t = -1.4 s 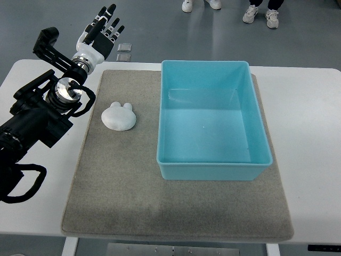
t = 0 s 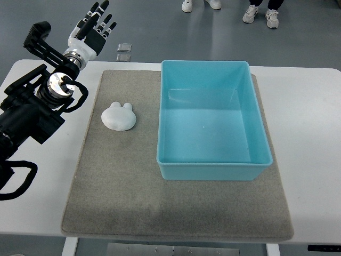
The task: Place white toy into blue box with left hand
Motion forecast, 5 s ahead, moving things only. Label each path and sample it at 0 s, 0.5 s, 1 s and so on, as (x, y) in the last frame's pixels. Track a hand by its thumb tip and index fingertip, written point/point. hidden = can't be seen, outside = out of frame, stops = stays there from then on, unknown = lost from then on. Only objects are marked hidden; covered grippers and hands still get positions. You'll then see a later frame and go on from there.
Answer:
white plush bunny toy: (119, 117) (119, 117) (119, 117) (119, 117) (119, 117) (119, 117) (118, 116) (117, 110) (135, 91) (164, 72) (186, 92)
left robot hand: (97, 15)/(108, 1) (117, 13)/(131, 3) (137, 68)/(146, 38) (117, 105)/(137, 75) (112, 124)/(137, 97) (112, 131)/(137, 105) (115, 128)/(133, 106) (120, 115)/(128, 96) (137, 96)/(144, 74) (166, 79)/(173, 53) (187, 98)/(196, 72)

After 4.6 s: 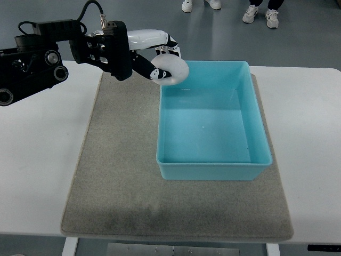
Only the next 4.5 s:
white plush bunny toy: (169, 69) (190, 97) (190, 106) (194, 131) (190, 133) (185, 129) stops
left robot hand: (171, 75)/(178, 49) (191, 103)/(200, 78) (191, 112)/(200, 88) (186, 116)/(206, 90) (177, 80)/(188, 51) (166, 35)/(163, 1) (146, 28)/(147, 1) (125, 21)/(132, 2) (105, 13)/(117, 2) (106, 18)/(118, 6)

